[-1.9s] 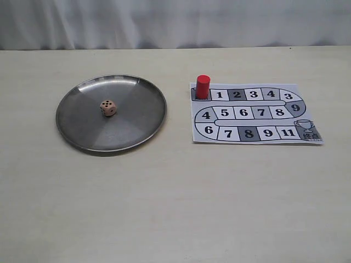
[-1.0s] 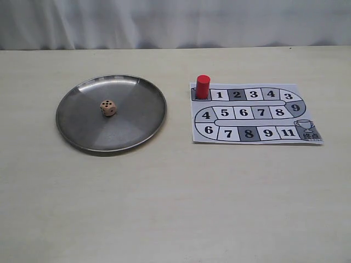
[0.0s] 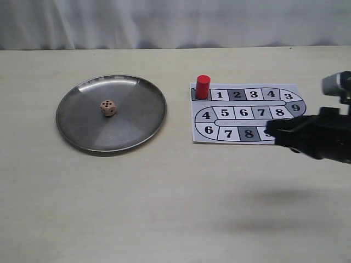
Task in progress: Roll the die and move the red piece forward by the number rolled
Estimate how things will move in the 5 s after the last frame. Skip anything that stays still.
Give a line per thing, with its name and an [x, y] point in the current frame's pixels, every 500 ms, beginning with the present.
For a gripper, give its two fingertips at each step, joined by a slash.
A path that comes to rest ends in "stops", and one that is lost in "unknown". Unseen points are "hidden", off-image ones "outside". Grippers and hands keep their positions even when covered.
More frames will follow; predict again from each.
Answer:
wooden die: [109, 108] [109, 108] hidden hidden hidden hidden [247, 96] [230, 90] [238, 91] [252, 92] [260, 92]
robot's right gripper: [273, 123]/[275, 123] [154, 112]/[159, 110] [89, 108]/[120, 93] [92, 116]/[109, 105] [114, 78]/[128, 72] [197, 48]/[213, 43] [240, 96]/[255, 93] [225, 89]/[252, 84] [223, 89]/[254, 83] [242, 86]/[244, 86] [254, 86]/[256, 86]

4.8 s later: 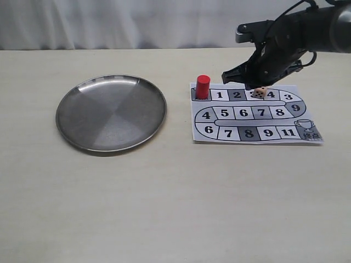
red cylindrical game piece: [203, 87] [203, 87] [203, 87] [203, 87] [203, 87] [203, 87] [203, 87] [204, 78] [214, 40] [223, 52] [222, 71]
robot's right gripper: [249, 84]/[251, 84] [261, 105]/[263, 105] [262, 105]/[264, 105] [262, 105]/[263, 105] [261, 98]/[263, 98] [211, 69]/[227, 66] [189, 74]/[217, 68] [196, 85]/[210, 82] [209, 24]/[225, 21] [214, 80]/[229, 77] [214, 85]/[228, 82]

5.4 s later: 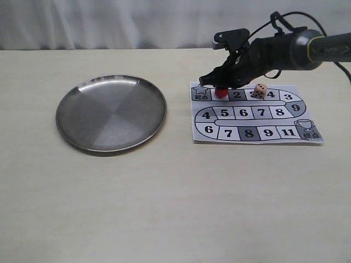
wooden die: [261, 91] [261, 91] [261, 91] [261, 91] [261, 91] [266, 92] [270, 92] [270, 92] [275, 92] stops
red cylindrical game piece: [222, 86] [235, 51] [242, 79] [244, 85] [247, 83] [250, 85] [254, 87] stops
robot's right gripper: [215, 82]/[229, 79] [229, 33]/[246, 29] [236, 87]/[251, 84] [236, 87]/[251, 84] [241, 66]/[257, 63] [243, 55]/[259, 53] [247, 87]/[262, 85] [247, 87]/[261, 85] [248, 61]/[276, 58] outside outside

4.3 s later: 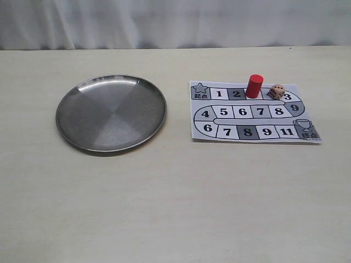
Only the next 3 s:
robot's right gripper: outside [350, 19]/outside outside outside stops

